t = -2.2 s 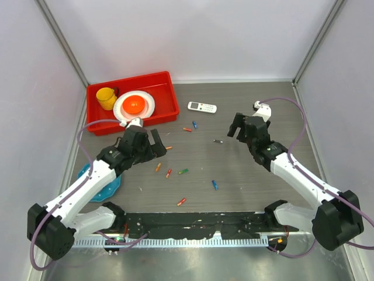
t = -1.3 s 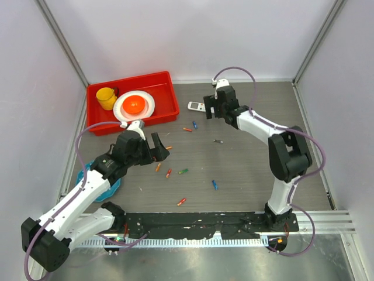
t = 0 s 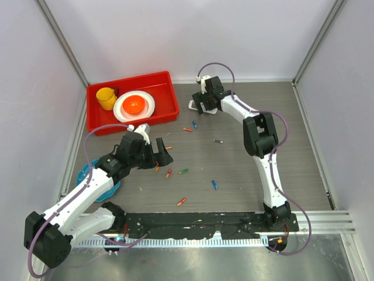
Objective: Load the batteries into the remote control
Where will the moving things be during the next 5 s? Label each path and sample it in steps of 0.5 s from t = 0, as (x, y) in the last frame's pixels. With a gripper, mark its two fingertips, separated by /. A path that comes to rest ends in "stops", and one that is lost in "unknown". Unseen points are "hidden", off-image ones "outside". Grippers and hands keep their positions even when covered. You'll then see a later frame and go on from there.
white remote control: (203, 107) (203, 108) (202, 108) (202, 108) (214, 118) (200, 158) stops
robot's left gripper: (154, 162)/(172, 159) (154, 162)/(172, 159) (155, 164)/(172, 160) (154, 163)/(171, 160) (153, 159)/(170, 155) (157, 160)/(175, 155) (154, 161)/(171, 156) (153, 162)/(172, 156) (161, 159)/(181, 156) (176, 162)/(196, 162) (193, 154)/(213, 156)
robot's right gripper: (200, 110)/(214, 104) (198, 113)/(212, 106) (194, 117)/(208, 112) (199, 115)/(207, 113) (204, 119)/(215, 120) (197, 160)/(208, 161) (196, 163)/(207, 164) (192, 162)/(209, 164) (208, 141)/(229, 146) (226, 150)/(247, 153) (223, 154)/(243, 155)

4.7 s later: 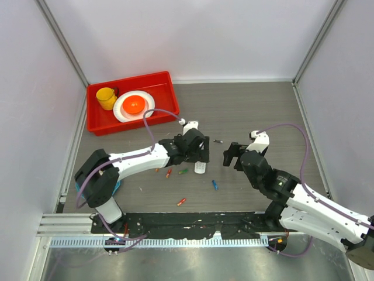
white remote control: (200, 159) (200, 159) (200, 159) (200, 158) (197, 156) (188, 152) (183, 151) (181, 150) (181, 150) stops
robot's left gripper: (188, 156)/(207, 157) (191, 155)/(210, 159) (192, 154)/(209, 158) (192, 153)/(207, 156) (194, 152)/(204, 154) (182, 139)/(191, 137) (182, 142)/(186, 142) (182, 140)/(182, 141) stops
robot's right gripper: (225, 152)/(245, 154) (223, 154)/(243, 155) (225, 154)/(245, 156) (225, 154)/(245, 156) (225, 155)/(245, 156) (221, 147)/(239, 148) (200, 157)/(209, 153) (192, 162)/(197, 157) (184, 163)/(188, 159) (177, 164)/(180, 161) (177, 165)/(179, 162)

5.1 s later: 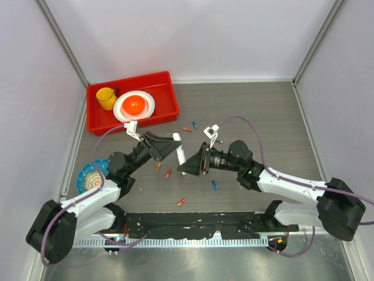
white remote control: (180, 153) (194, 149) (199, 148) (199, 148) (199, 148) (200, 148) (194, 143) (180, 146) (179, 147) (186, 153) (182, 155)
robot's left gripper: (179, 139)/(180, 141) (170, 133)/(181, 130) (185, 141)/(197, 140) (194, 141)/(203, 140) (198, 141)/(204, 141) (200, 140)/(204, 140) (193, 134)/(197, 134) (177, 138)/(180, 137) (176, 137)/(178, 137) (184, 145)/(188, 145) (181, 148)/(185, 148)
robot's right gripper: (178, 168)/(181, 164) (194, 161)/(203, 155) (200, 161)/(209, 155) (200, 162)/(209, 156) (199, 162)/(209, 156) (200, 162)/(209, 156) (198, 160)/(213, 151) (200, 158)/(213, 154) (198, 161)/(208, 160) (202, 157)/(211, 157) (202, 160)/(206, 162)

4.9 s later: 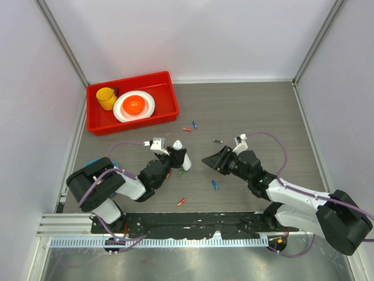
robot's right gripper: (203, 160)/(208, 162) (194, 161)/(198, 164) (193, 161)/(196, 165) (192, 163)/(195, 167) (192, 163)/(194, 167) (192, 163)/(194, 167) (192, 165)/(194, 168) (192, 165)/(193, 168) (192, 164)/(193, 167) stops

